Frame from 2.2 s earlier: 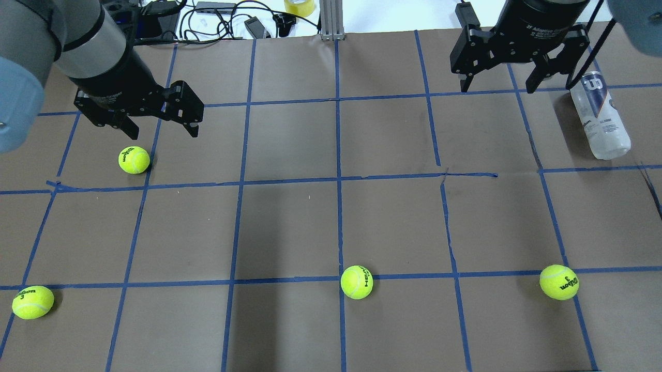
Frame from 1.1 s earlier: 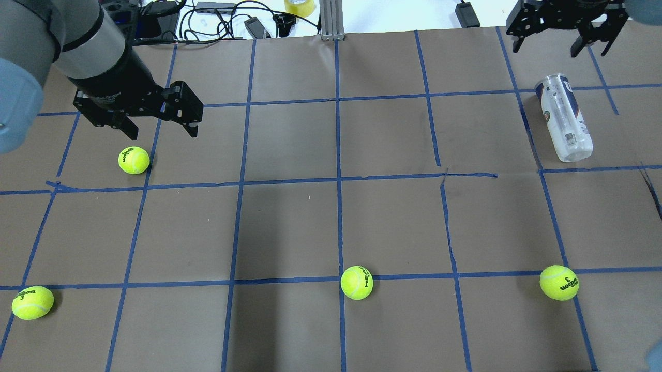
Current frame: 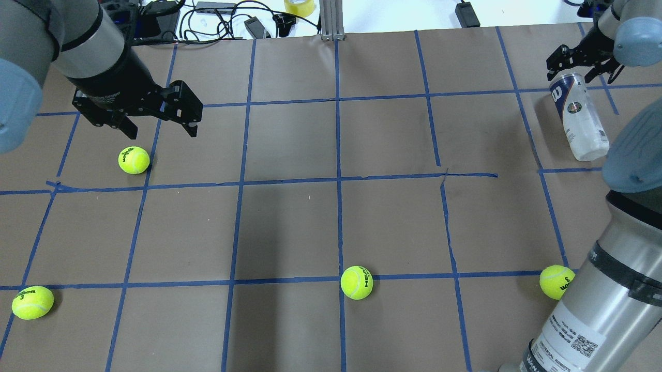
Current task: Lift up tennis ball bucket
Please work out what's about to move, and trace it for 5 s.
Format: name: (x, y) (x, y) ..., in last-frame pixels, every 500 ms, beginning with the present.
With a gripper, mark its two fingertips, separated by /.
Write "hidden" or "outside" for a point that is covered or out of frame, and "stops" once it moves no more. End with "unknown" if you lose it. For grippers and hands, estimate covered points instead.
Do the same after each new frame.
white and navy tennis ball can: (579, 117) (580, 117) (578, 118) (577, 117) (575, 108) (524, 95) (449, 93) (400, 106) (352, 119) (319, 128) hidden
robot's left gripper: (138, 135)/(193, 132) (136, 133)/(190, 130) (132, 131)/(187, 128) (130, 129)/(185, 126) (129, 128)/(185, 124) (104, 114)/(161, 108) (85, 110)/(142, 102) (82, 109)/(140, 101) (81, 110)/(139, 102) (78, 109)/(135, 100) (73, 113)/(128, 103)
robot's right gripper: (552, 76)/(587, 79) (552, 86)/(585, 86) (547, 88)/(578, 84) (545, 89)/(571, 84) (545, 72)/(572, 70) (489, 49)/(516, 43) (386, 71)/(408, 55) (313, 96)/(322, 69) (279, 133)/(280, 105) (277, 138)/(275, 109) (278, 139)/(277, 105)

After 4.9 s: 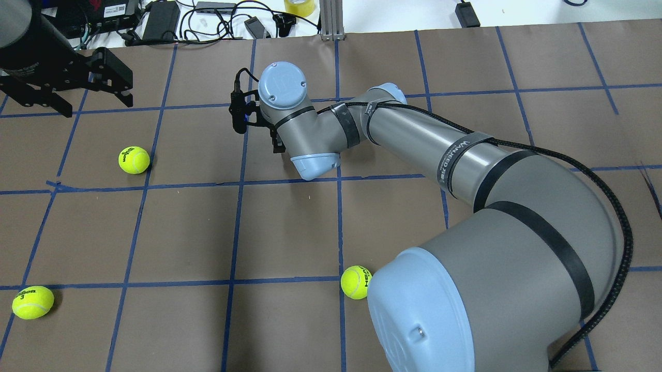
white and navy tennis ball can: hidden hidden (314, 128) (314, 132) (314, 127) (314, 126) (314, 126) (308, 121) (286, 102) (263, 85) (262, 86)
robot's left gripper: (73, 112)/(129, 103) (83, 112)/(136, 103) (127, 109)/(171, 96) (183, 110)/(216, 90) (221, 111)/(247, 92) (253, 122)/(278, 105) (269, 127)/(293, 110) (283, 126)/(298, 115) (277, 96)/(282, 92) (255, 60)/(257, 58) (261, 65)/(263, 65)
robot's right gripper: (278, 140)/(276, 109) (311, 100)/(317, 65) (403, 44)/(426, 15) (455, 30)/(493, 4) (479, 37)/(533, 23) (470, 65)/(531, 61) (475, 74)/(538, 74) (475, 74)/(537, 75) (467, 90)/(526, 91) (473, 72)/(533, 72) (474, 73)/(534, 72)

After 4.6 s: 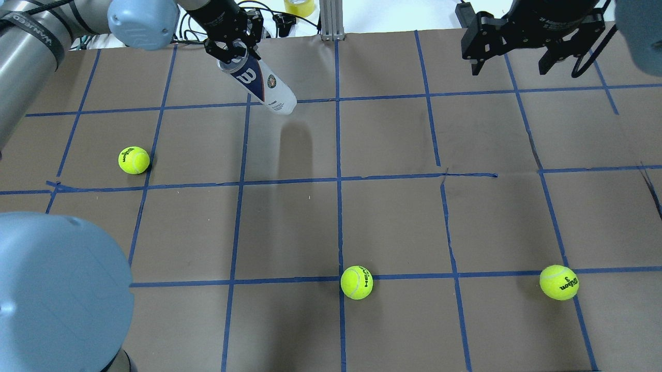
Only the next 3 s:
white and navy tennis ball can: (258, 81) (264, 87) (270, 97) (274, 105) stops
robot's left gripper: (254, 59)/(256, 58) (266, 68)/(268, 67) (276, 79)/(279, 79) (278, 89)/(286, 89) (259, 75)/(295, 76) (199, 55)/(247, 53) (151, 78)/(202, 73)
robot's right gripper: (479, 69)/(541, 68) (470, 76)/(529, 75) (463, 92)/(520, 92) (461, 100)/(517, 100) (465, 89)/(522, 89) (461, 80)/(518, 81) (467, 80)/(527, 80)

